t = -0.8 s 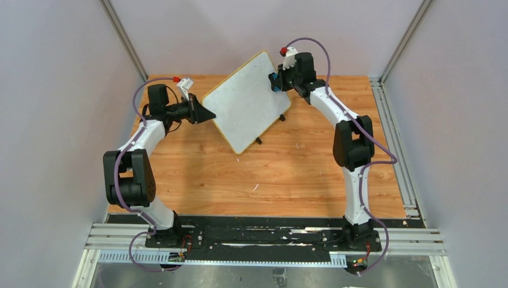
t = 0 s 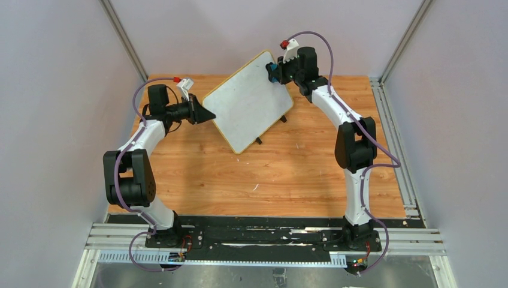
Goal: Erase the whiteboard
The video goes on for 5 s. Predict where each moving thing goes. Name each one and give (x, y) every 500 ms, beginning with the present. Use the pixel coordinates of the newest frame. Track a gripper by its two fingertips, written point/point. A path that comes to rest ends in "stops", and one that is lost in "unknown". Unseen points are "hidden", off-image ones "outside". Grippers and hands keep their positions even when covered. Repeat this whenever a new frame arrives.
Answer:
blue and black eraser: (272, 72) (276, 79) (280, 81) (283, 87) (281, 85) (275, 81) (272, 74) (272, 80) (273, 93) (305, 109) (323, 136)
robot's right gripper: (272, 72)/(273, 72) (276, 80)/(276, 80) (282, 81)/(282, 81) (283, 89)/(284, 89) (281, 83)/(281, 83) (272, 83)/(273, 82) (271, 70)/(271, 70) (273, 83)/(273, 83) (269, 91)/(269, 91) (303, 90)/(303, 90) (325, 141)/(326, 141)

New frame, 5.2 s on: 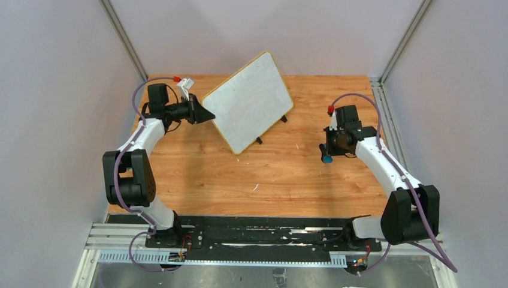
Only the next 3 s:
blue and black eraser: (325, 154) (324, 165) stops
robot's left gripper: (214, 115)/(215, 116) (214, 115)/(215, 116) (214, 115)/(215, 115) (212, 114)/(216, 116) (210, 114)/(218, 118) (199, 109)/(212, 117) (176, 119)/(196, 124)
robot's right gripper: (326, 154)/(326, 154) (323, 165)/(324, 165) (318, 167)/(325, 167) (317, 166)/(326, 166) (318, 165)/(326, 165) (320, 160)/(329, 160) (325, 156)/(334, 156)

